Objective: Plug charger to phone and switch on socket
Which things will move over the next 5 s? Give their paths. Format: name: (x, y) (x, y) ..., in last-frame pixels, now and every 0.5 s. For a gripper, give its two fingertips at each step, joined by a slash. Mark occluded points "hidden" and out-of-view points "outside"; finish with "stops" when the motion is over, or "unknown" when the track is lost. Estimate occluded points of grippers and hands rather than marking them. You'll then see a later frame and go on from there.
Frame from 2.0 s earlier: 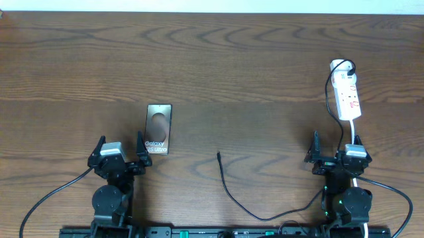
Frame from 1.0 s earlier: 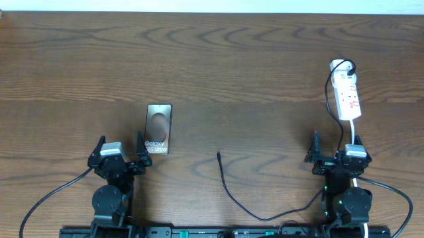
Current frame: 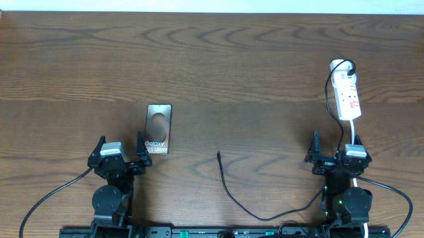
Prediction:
robot's left gripper: (106, 137)/(139, 133) (106, 137)/(139, 133) (106, 137)/(139, 133) (105, 137)/(139, 133) (106, 133)/(140, 131) (106, 98)/(142, 98) (117, 87)/(151, 90) (123, 105)/(154, 108) (125, 107)/(159, 110) (134, 122)/(166, 125) (138, 125)/(168, 126)

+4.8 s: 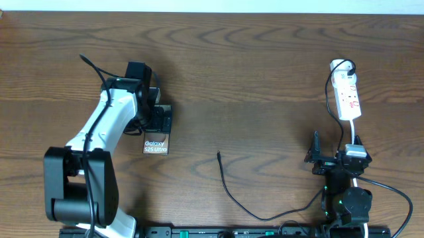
robot's left gripper: (137, 128)/(167, 130) (138, 123)/(168, 124) (138, 121)/(168, 123) (141, 123)/(171, 125) (141, 124)/(171, 126) (142, 128)/(171, 131) stops

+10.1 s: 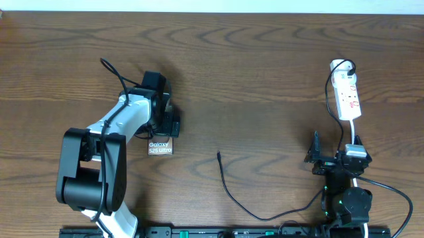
Galaxy smartphone: (161, 130) (160, 130) (160, 130) (159, 130) (159, 130) (159, 130) (161, 127) (167, 117) (170, 96) (168, 80) (167, 76)
robot's left gripper: (146, 131)/(175, 134) (147, 131)/(175, 134) (148, 131)/(174, 133) (149, 131)/(172, 133) (150, 131)/(172, 132) (150, 131)/(172, 132) (151, 130)/(174, 131) (155, 119)/(178, 121) (161, 96)/(178, 89) (163, 80)/(164, 59) (170, 89)/(165, 61)

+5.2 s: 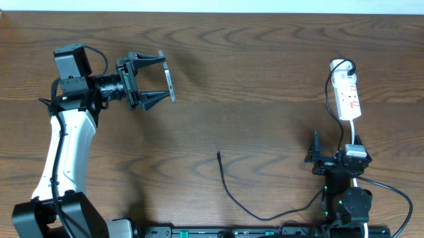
robot's left gripper: (170, 89)/(165, 61) (170, 89)/(165, 61) (170, 89)/(165, 61) (170, 89)/(165, 61) (170, 89)/(165, 61) (170, 89)/(165, 61) (170, 89)/(165, 60) (170, 89)/(165, 60) (170, 88)/(164, 59) (168, 86)/(163, 58) (164, 83)/(161, 57)
robot's right gripper: (316, 132)/(354, 136) (316, 132)/(354, 136) (316, 132)/(354, 136) (317, 132)/(354, 136) (317, 132)/(354, 136) (312, 131)/(350, 132) (300, 109)/(337, 103) (260, 89)/(277, 71) (235, 90)/(242, 73) (234, 77)/(243, 72) (229, 83)/(233, 83)

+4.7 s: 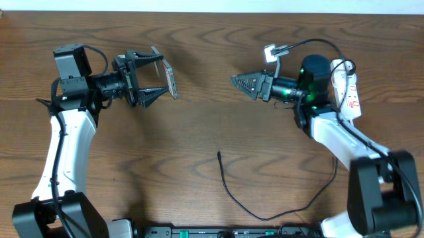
Galaxy smartphone: (164, 73) (159, 85) (155, 96) (164, 103) (173, 106) (182, 108) (185, 107) (186, 107) (199, 92) (210, 77) (213, 63)
robot's left gripper: (167, 85)/(163, 58) (162, 84)/(160, 59) (150, 107)/(153, 82) (159, 113)/(167, 89) (162, 115)/(168, 90) (174, 117)/(181, 93) (178, 116)/(184, 92) (178, 116)/(184, 91) (182, 116)/(189, 86) (178, 98)/(184, 68) (176, 80)/(182, 56)
robot's right gripper: (231, 80)/(236, 78) (227, 84)/(231, 82) (213, 92)/(216, 88) (203, 96)/(208, 94) (189, 103)/(196, 102) (178, 109)/(186, 108) (182, 107)/(185, 107) (185, 106)/(185, 106) (191, 102)/(191, 102) (224, 78)/(224, 78) (220, 65)/(220, 65)

